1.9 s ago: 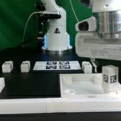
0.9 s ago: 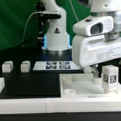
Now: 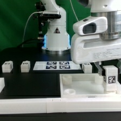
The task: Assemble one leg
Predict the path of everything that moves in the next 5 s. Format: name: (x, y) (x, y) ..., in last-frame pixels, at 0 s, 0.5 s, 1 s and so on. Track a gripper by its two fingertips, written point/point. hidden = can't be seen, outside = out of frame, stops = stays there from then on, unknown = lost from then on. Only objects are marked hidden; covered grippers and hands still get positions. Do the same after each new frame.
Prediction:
gripper: (104, 75)/(114, 73) (106, 74)/(117, 75) (108, 73)/(117, 76) (109, 72)/(118, 77) (102, 72)/outside (99, 75)/outside (99, 77)/(120, 72) (104, 76)/(114, 73) (104, 76)/(114, 74) (104, 75)/(115, 75) (106, 74)/(114, 77)

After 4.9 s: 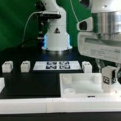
gripper: (106, 74)/(114, 76) (108, 74)/(112, 77) (106, 72)/(116, 79) (97, 74)/(119, 78) (94, 76)/(118, 75) (96, 78)/(118, 74) (102, 77)/(112, 75) (102, 76)/(113, 75) (104, 75)/(114, 76) (107, 74)/(114, 77) (110, 74)/(112, 78)

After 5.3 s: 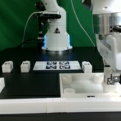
gripper: (109, 72)/(114, 80) (101, 73)/(119, 79) (97, 75)/outside (96, 77)/(119, 75) (102, 77)/(113, 75) (103, 76)/(113, 76) (105, 75)/(115, 77) (108, 74)/(114, 78) (110, 74)/(111, 78) (107, 72)/(114, 80) (101, 73)/(120, 79)

